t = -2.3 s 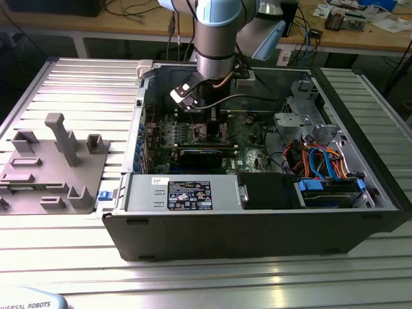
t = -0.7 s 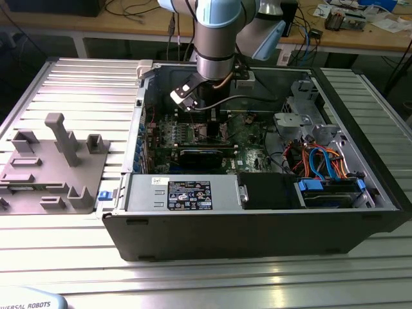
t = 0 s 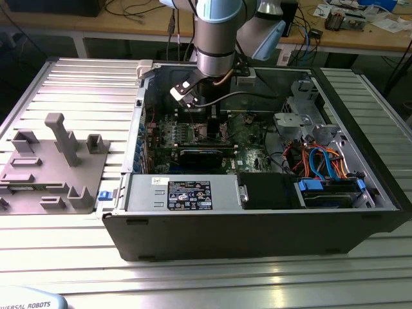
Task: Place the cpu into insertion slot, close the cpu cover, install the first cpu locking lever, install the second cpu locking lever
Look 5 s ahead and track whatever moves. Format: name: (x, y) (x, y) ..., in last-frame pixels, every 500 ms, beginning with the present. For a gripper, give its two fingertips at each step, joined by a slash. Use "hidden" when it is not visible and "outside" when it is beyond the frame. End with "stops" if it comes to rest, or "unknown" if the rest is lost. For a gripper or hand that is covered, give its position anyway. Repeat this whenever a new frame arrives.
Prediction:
gripper: (212, 137)/(211, 124) (212, 135)/(211, 122) (212, 133)/(211, 124) (212, 130)/(211, 128) (212, 128)/(212, 128) (212, 128)/(212, 128) (212, 127)/(212, 127) (212, 127)/(212, 127) (212, 125)/(212, 125) stops

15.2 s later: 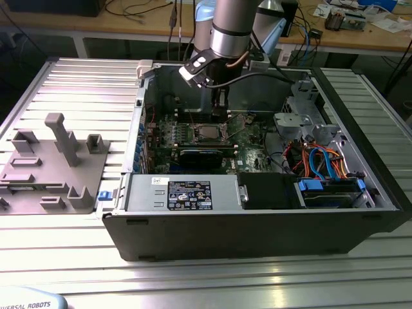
gripper: (215, 120)/(215, 120) (215, 118)/(215, 118) (215, 117)/(215, 117) (216, 116)/(215, 115) (216, 115)/(216, 115) (216, 114)/(216, 114) stops

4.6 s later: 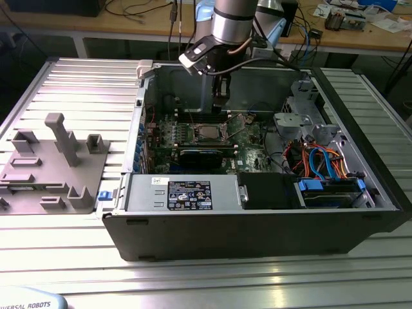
gripper: (216, 112)/(216, 112) (216, 111)/(216, 110) (216, 109)/(216, 108) (217, 108)/(217, 108) (217, 108)/(217, 107) (217, 108)/(217, 107) (219, 108)/(219, 107) (220, 108)/(220, 107) (222, 108)/(222, 108) (224, 108)/(224, 108) (225, 108)/(225, 108)

